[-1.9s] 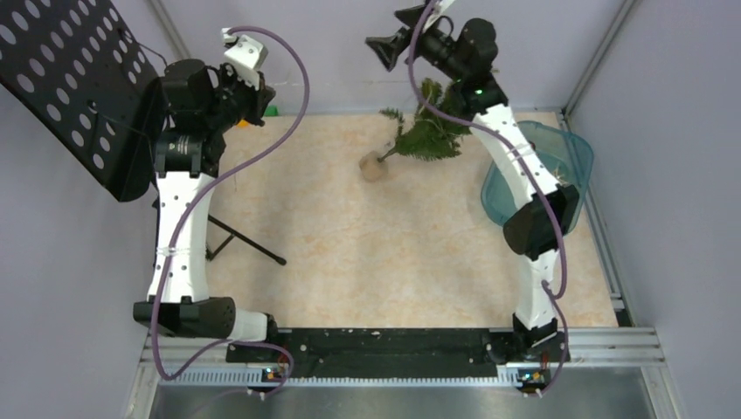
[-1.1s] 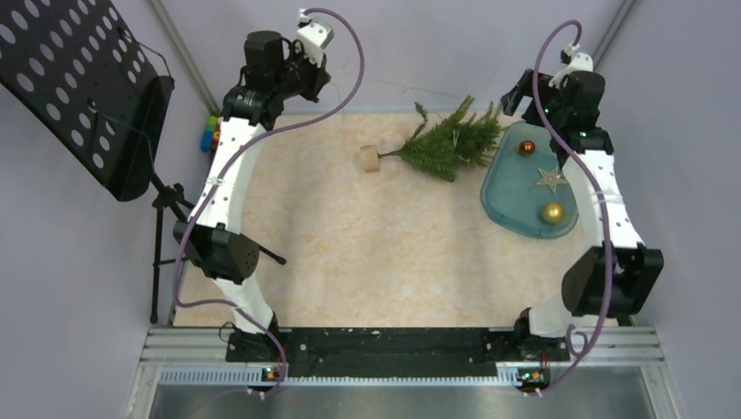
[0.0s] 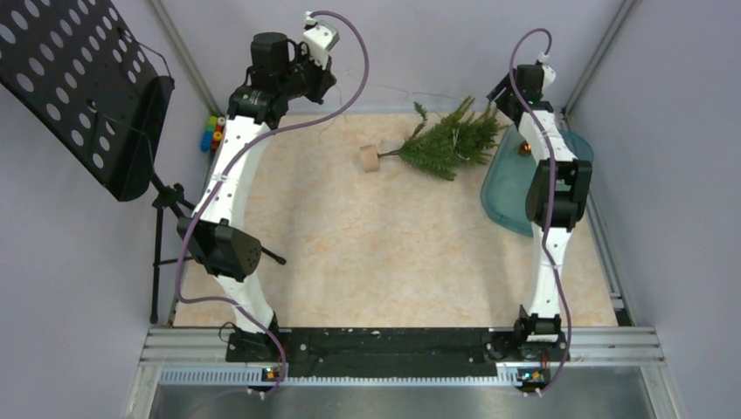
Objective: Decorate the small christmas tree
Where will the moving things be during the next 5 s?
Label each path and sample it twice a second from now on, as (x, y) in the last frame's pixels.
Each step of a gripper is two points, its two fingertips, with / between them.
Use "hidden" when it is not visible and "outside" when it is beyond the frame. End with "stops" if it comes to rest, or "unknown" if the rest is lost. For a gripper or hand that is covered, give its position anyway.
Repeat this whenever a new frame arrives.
small green christmas tree: (440, 144) (432, 142) (440, 102) (422, 105) (403, 108) (384, 111) (383, 122) (388, 147) (393, 163) (394, 169) (394, 171)
thin wire string lights: (401, 102) (394, 113) (394, 109) (382, 119) (371, 129) (359, 139) (363, 145) (365, 165) (367, 180) stops
robot's left gripper: (334, 79)/(334, 79) (334, 79)/(334, 79) (319, 76)/(319, 76) (298, 103)/(298, 103) (298, 96)/(298, 96) (297, 120)/(297, 120) (290, 127)/(290, 127) (299, 135)/(299, 135) (313, 143)/(313, 143) (320, 141)/(320, 141) (319, 139)/(319, 139)
robot's right gripper: (490, 96)/(505, 109) (485, 102)/(485, 102) (477, 26)/(477, 26) (431, 49)/(431, 49) (419, 7)/(419, 7) (395, 57)/(395, 57) (375, 58)/(375, 58) (377, 92)/(377, 92) (400, 120)/(400, 120) (392, 133)/(397, 120) (392, 148)/(404, 112)

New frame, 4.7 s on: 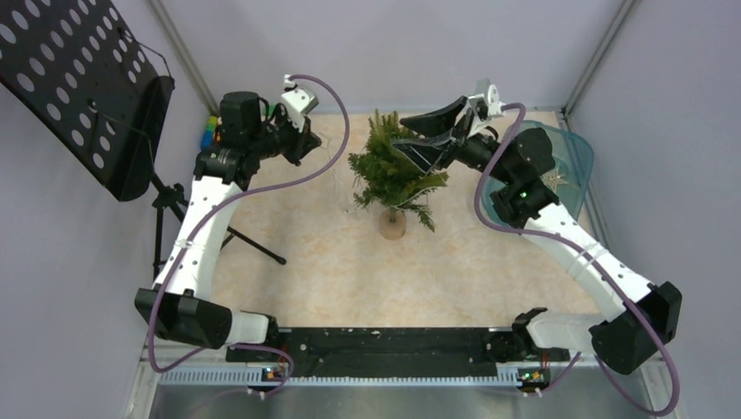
thin wire string lights: (370, 188) (366, 181) (362, 175) (365, 174) (366, 174) (366, 174) (366, 174) (367, 174) (374, 171) (385, 167) (396, 163)
robot's left gripper: (320, 140)/(320, 140) (317, 124)/(317, 124) (325, 87)/(325, 87) (339, 88)/(339, 88) (344, 89)/(344, 89) (342, 88)/(342, 88) (342, 87)/(342, 87) (344, 90)/(344, 90) (333, 111)/(344, 118) (303, 125)/(322, 140) (300, 131)/(322, 151)
robot's right gripper: (392, 141)/(399, 123) (406, 116)/(425, 80) (452, 19)/(474, 7) (399, 105)/(406, 98) (358, 130)/(358, 112) (359, 144)/(357, 128) (353, 156)/(352, 141) (343, 142)/(343, 140) (378, 136)/(378, 136) (422, 85)/(422, 85) (451, 94)/(451, 94)

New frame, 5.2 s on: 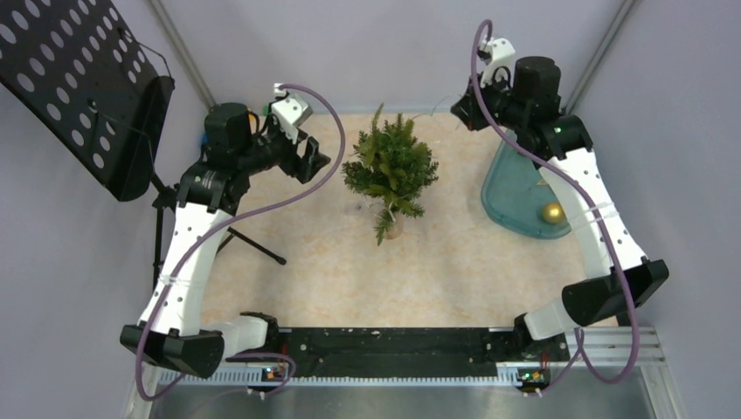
small green christmas tree: (390, 170) (390, 170) (390, 170) (390, 170) (390, 170) (390, 170) (390, 170) (389, 170) (388, 171) (387, 172) (372, 179)
thin wire string lights: (399, 162) (397, 181) (385, 196) (380, 197) (380, 196) (380, 193) (378, 185) (379, 183) (380, 185) (383, 185) (365, 188)
robot's left gripper: (308, 135)/(330, 157) (311, 142)/(332, 166) (315, 155)/(335, 182) (363, 180)/(372, 219) (374, 191)/(378, 211) (369, 192)/(369, 192) (342, 190)/(342, 190) (352, 197)/(352, 198) (331, 183)/(345, 208) (328, 209)/(338, 232) (327, 196)/(336, 219)
robot's right gripper: (451, 109)/(451, 109) (440, 157)/(440, 157) (397, 177)/(397, 177) (381, 164)/(381, 164) (381, 163)/(381, 163) (381, 166)/(386, 164) (418, 168)/(437, 157) (417, 172)/(437, 161) (418, 172)/(441, 159) (413, 184)/(438, 167) (408, 188)/(432, 169)

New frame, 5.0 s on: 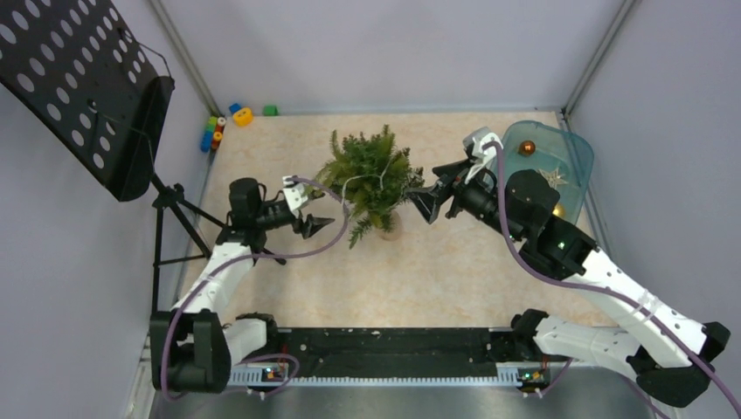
small green christmas tree: (370, 179) (381, 171) stops
thin wire string lights: (364, 189) (375, 189) stops
robot's left gripper: (325, 194)/(334, 218) (342, 172)/(352, 198) (336, 167)/(348, 193) (309, 175)/(322, 198) (339, 188)/(345, 213) (355, 188)/(363, 211) (346, 191)/(358, 207) (334, 181)/(345, 199) (327, 184)/(339, 203) (337, 187)/(344, 217) (356, 194)/(362, 232)
robot's right gripper: (407, 188)/(432, 169) (382, 196)/(403, 173) (390, 179)/(407, 167) (393, 177)/(411, 165) (392, 179)/(409, 167) (394, 181)/(411, 167) (391, 185)/(407, 170) (392, 186)/(407, 171) (394, 190)/(413, 167) (396, 185)/(412, 168) (393, 178)/(399, 174)

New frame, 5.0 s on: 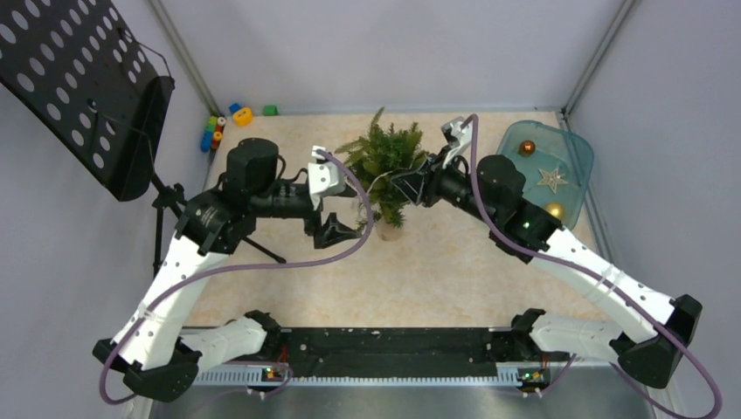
robot's left gripper: (356, 194)/(362, 232) (349, 164)/(364, 193) (333, 150)/(351, 176) (318, 141)/(341, 168) (316, 148)/(338, 179) (308, 157)/(331, 190) (271, 151)/(304, 169) (278, 184)/(306, 199) (281, 185)/(307, 199) stops
robot's right gripper: (393, 178)/(399, 174) (388, 177)/(395, 174) (397, 176)/(409, 168) (400, 182)/(416, 171) (405, 181)/(423, 169) (411, 165)/(435, 151) (506, 111)/(535, 117) (517, 147)/(543, 153) (520, 145)/(540, 157) (520, 145)/(536, 157) (520, 143)/(532, 152)

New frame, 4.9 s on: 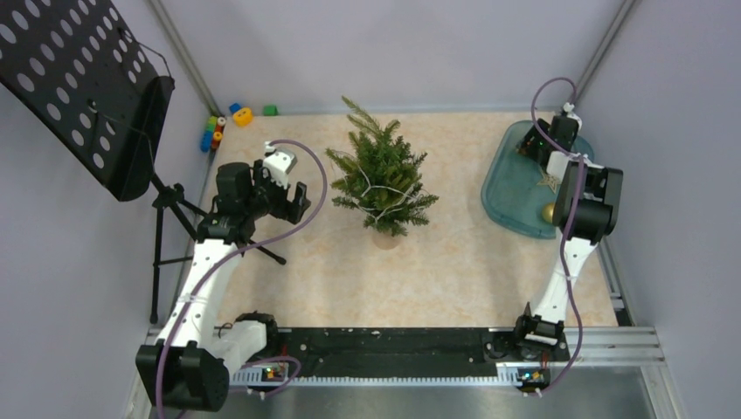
shiny copper ball ornament: (527, 147) (529, 142) (526, 135) (498, 123) (469, 112) (432, 102) (411, 104) (403, 108) (401, 110) (406, 110) (410, 109)
robot's left gripper: (283, 186)/(309, 201) (285, 187)/(310, 202) (285, 187)/(310, 202) (285, 187)/(311, 203) (289, 191)/(312, 210) (294, 194)/(316, 214) stops
robot's right gripper: (520, 144)/(534, 154) (519, 145)/(529, 152) (528, 126)/(540, 133) (499, 107)/(512, 106) (459, 115)/(468, 108) (425, 107)/(432, 96) (402, 109)/(409, 99) (395, 120)/(398, 109) (393, 118)/(400, 107) (398, 118)/(405, 106) (403, 118)/(410, 105)

